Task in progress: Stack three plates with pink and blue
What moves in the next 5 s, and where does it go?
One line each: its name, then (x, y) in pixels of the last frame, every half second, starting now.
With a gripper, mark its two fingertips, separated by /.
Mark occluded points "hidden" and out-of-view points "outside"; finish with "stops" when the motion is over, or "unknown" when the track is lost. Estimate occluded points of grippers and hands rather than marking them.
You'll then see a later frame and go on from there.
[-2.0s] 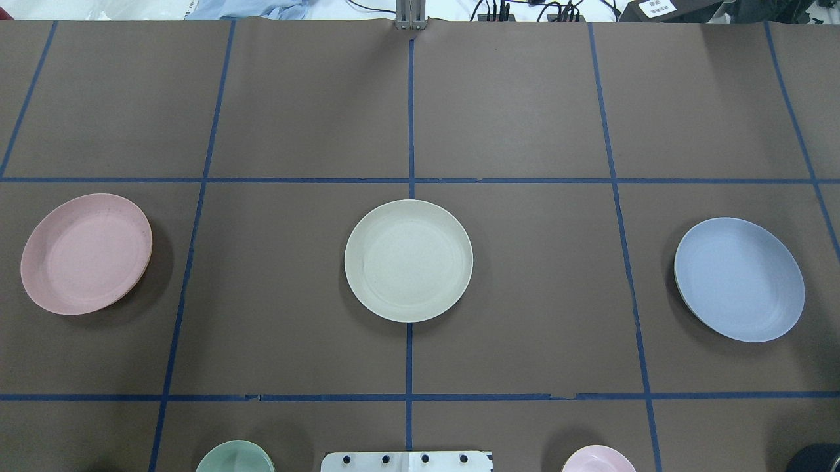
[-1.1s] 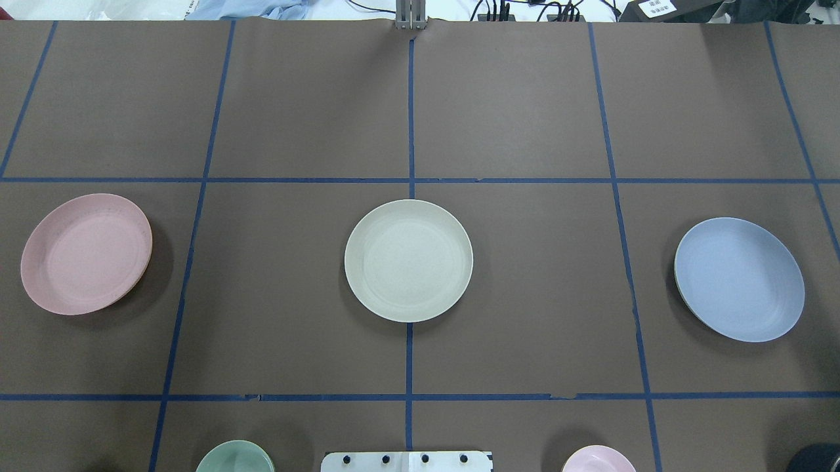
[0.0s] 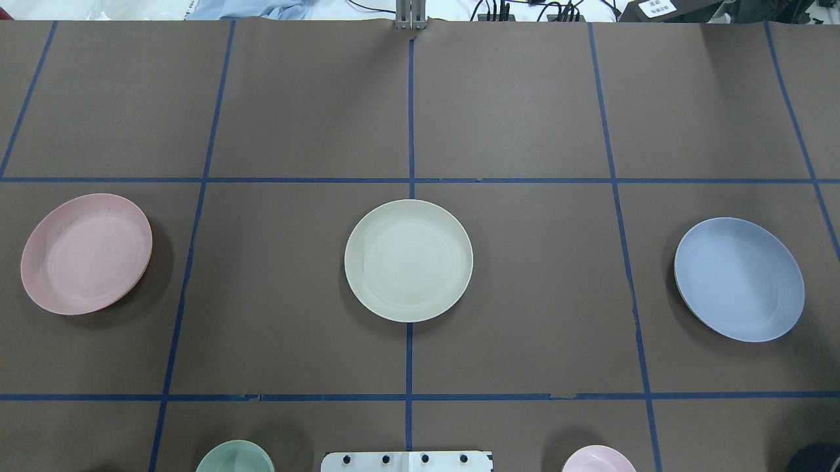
pink plate: (87, 254) (87, 254) (87, 254) (87, 254) (87, 254) (95, 259) (120, 251) (183, 216) (292, 216) (388, 240) (411, 255)
robot's left gripper: outside outside outside outside/(31, 236) (23, 239)/(49, 248) (42, 243)/(46, 245) (64, 236)/(66, 237) (118, 200)/(119, 200) (225, 189)/(227, 189) (328, 232)/(331, 232) (351, 244)/(354, 243)
robot's right gripper: outside (835, 170)/outside (827, 172)/outside stops

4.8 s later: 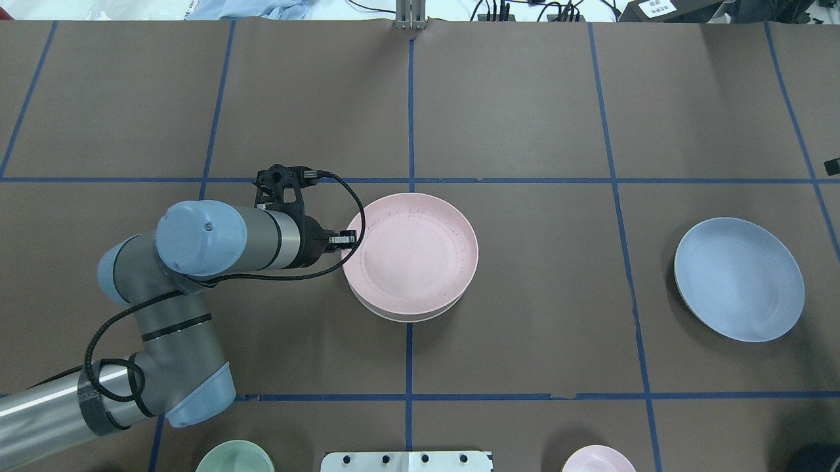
blue plate: (739, 279) (739, 279) (739, 279) (739, 279) (739, 279) (739, 279) (732, 285) (666, 249) (565, 191) (467, 185) (425, 229)
robot's left gripper: (347, 243)/(349, 242) (353, 244)/(357, 244) (324, 232)/(359, 233) (245, 171)/(293, 187) (153, 116)/(197, 144) (142, 111)/(186, 141) stops
robot's right gripper: (825, 170)/outside (825, 170)/outside (824, 174)/outside (806, 203)/outside (792, 255)/(838, 251) (780, 279)/(817, 277) (783, 281)/(789, 280) (751, 235)/(753, 235) (646, 170)/(648, 171) (522, 184)/(524, 185) (483, 235)/(485, 236)

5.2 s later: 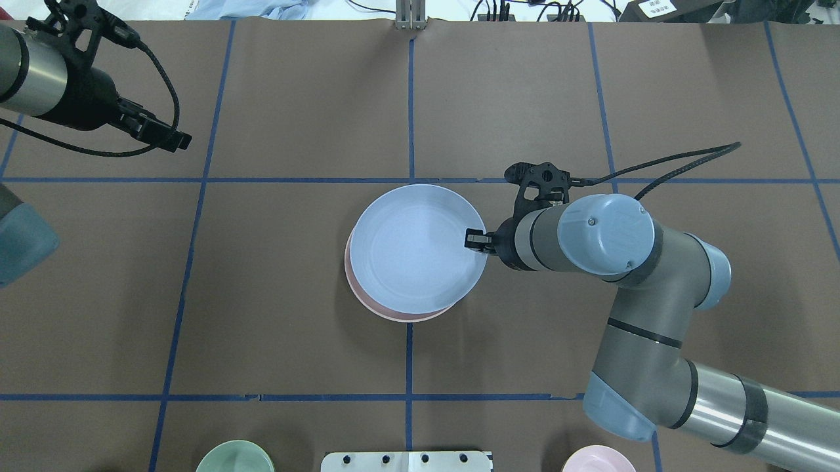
robot's left gripper: (143, 114)/(187, 142) (143, 115)/(188, 143) (142, 115)/(186, 143) (123, 127)/(168, 154) (36, 131)/(88, 153) outside outside outside outside outside outside
robot's right gripper: (480, 247)/(483, 247) (473, 257)/(477, 258) (452, 241)/(485, 247) (498, 174)/(551, 180) (650, 104)/(706, 97) (820, 116)/outside outside outside stops

